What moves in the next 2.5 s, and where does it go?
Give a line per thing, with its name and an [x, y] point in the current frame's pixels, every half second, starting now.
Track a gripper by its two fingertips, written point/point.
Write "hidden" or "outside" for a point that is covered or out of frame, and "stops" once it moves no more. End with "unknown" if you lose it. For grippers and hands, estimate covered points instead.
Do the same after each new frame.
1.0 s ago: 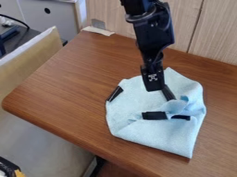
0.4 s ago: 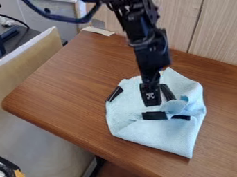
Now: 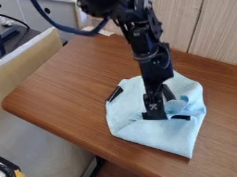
light blue cloth: [158, 112] [158, 112] [158, 112] [148, 97] [128, 76] [115, 66]
black robot gripper: [157, 118]/[154, 110] [155, 126]/[153, 116] [156, 133]/[154, 122] [146, 112]/[142, 105] [125, 85]/[120, 79] [112, 73]/[106, 67]

